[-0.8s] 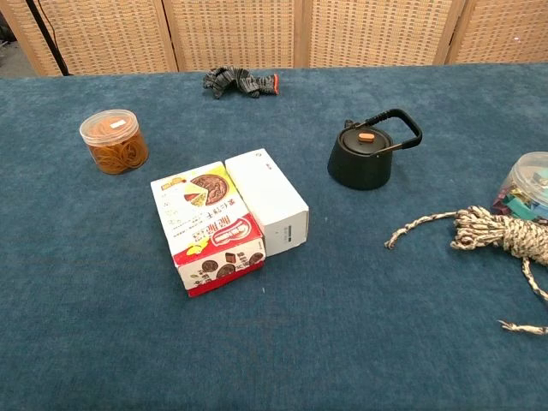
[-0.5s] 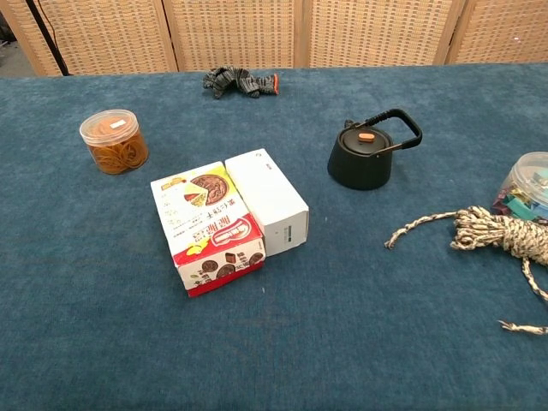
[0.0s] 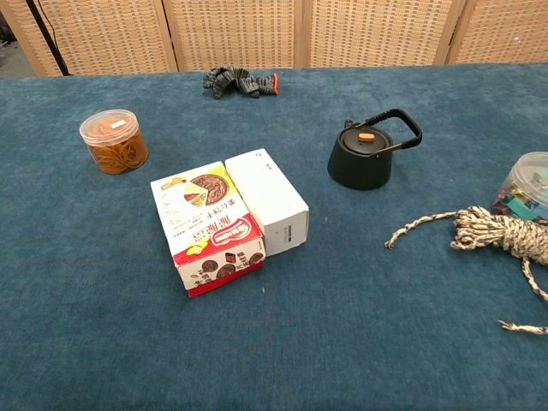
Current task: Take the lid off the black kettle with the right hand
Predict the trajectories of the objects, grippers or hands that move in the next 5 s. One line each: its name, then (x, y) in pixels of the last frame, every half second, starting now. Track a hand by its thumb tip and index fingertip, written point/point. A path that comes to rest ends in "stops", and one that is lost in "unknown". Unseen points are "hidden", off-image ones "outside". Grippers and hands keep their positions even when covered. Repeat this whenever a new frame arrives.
black kettle lid with orange knob: (365, 140) (365, 140) (365, 140) (365, 140) (365, 140) (365, 140) (365, 140) (364, 140) (359, 133) (357, 141) (354, 164)
white robot hand with black fingers: outside (440, 142)/(415, 100) (367, 129)/(365, 110) (368, 137)/(364, 120) (369, 144)/(363, 128) (370, 144)/(365, 130) (371, 145)/(367, 132) (371, 143)/(365, 132) (366, 134)/(361, 122) (364, 142)/(357, 129) (362, 164)/(352, 149)

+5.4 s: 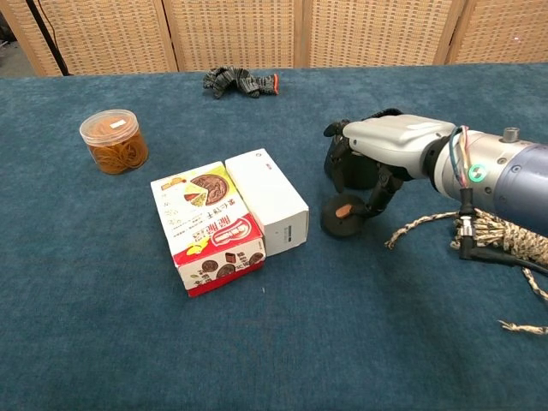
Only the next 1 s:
white robot hand with black fingers: (355, 212)/(340, 190) (384, 181)/(343, 118) outside

